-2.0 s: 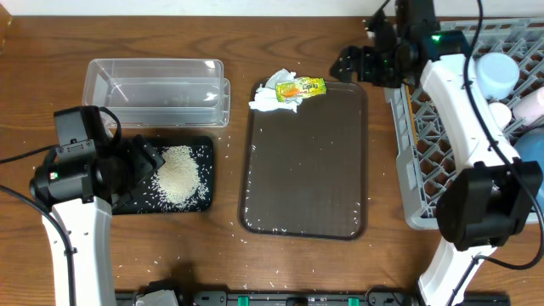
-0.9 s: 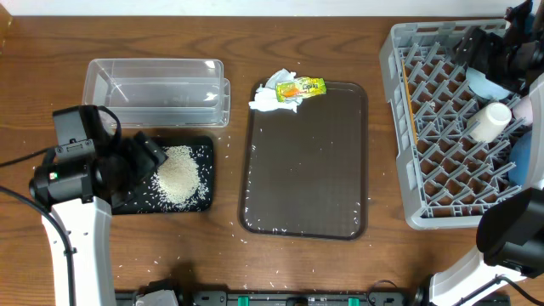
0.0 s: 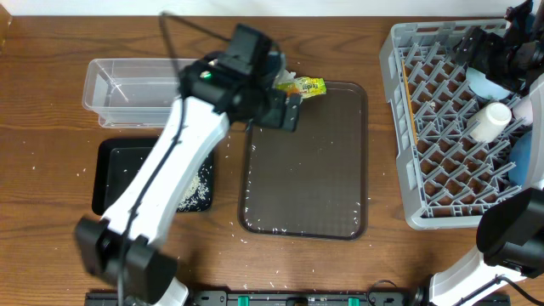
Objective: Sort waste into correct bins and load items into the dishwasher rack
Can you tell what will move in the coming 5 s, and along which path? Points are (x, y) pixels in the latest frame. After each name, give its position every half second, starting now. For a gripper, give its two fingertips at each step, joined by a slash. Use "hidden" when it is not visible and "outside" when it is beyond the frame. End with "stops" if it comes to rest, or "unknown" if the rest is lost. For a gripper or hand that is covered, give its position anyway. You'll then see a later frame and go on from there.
yellow-green snack wrapper: (301, 88) (301, 88) hidden hidden hidden (306, 92) (309, 109) (310, 118) (310, 118) (310, 118) (312, 124)
left gripper: (259, 90)/(291, 116) (298, 78)/(314, 107) (301, 82)/(309, 112) (309, 83)/(320, 112) (323, 83)/(337, 110) (298, 61)/(318, 83) (291, 76)/(306, 100) (294, 83)/(309, 109) (311, 92)/(325, 124) (306, 102)/(318, 131) (308, 112)/(317, 132)

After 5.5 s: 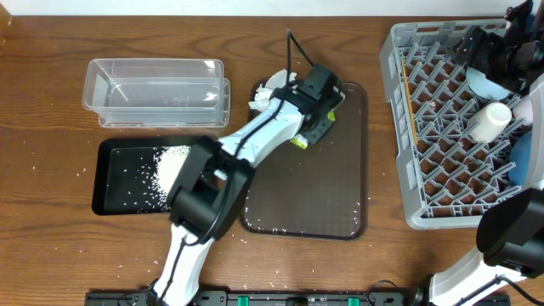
yellow-green snack wrapper: (313, 129) (230, 72) (204, 79) (182, 90) (181, 91) (181, 91) (181, 91) hidden (181, 91) stops
crumpled white napkin: (277, 93) (277, 93) (277, 93) (277, 93) (277, 93) hidden hidden hidden hidden (168, 97) (168, 97)
left gripper: (309, 121)/(316, 133) (225, 65)/(233, 72) (188, 59)/(211, 64) (155, 56)/(193, 60) (258, 66)/(291, 86) (268, 82)/(294, 104) (272, 88)/(288, 103) (237, 80)/(248, 87) (173, 66)/(187, 71) (137, 72)/(188, 88) (120, 113)/(185, 136)

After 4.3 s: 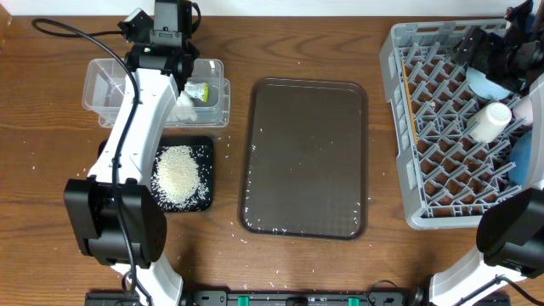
left gripper: (143, 58)/(189, 71) (126, 99)/(186, 120) (119, 158)/(181, 178) (122, 181)/(183, 197) (138, 175)/(202, 180) (141, 174)/(200, 174) (140, 173)/(193, 170) stops
right gripper: (456, 58)/(505, 25) (456, 58)/(505, 25) (456, 58)/(505, 25) (456, 58)/(505, 25) (456, 58)/(505, 25) (456, 58)/(505, 25) (456, 58)/(505, 25) (456, 58)/(505, 25) (456, 58)/(505, 25) (456, 58)/(506, 25) (496, 47)/(536, 35)

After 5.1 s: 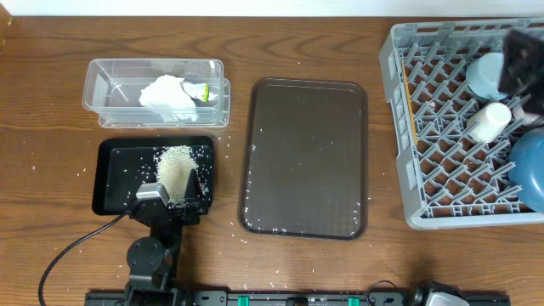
right gripper: (507, 44)/(542, 37) (493, 91)/(542, 95) (464, 129)/(524, 137) (424, 164)/(481, 160) (405, 168)/(460, 166) (399, 171)/(451, 171) (395, 173)/(446, 172) stops

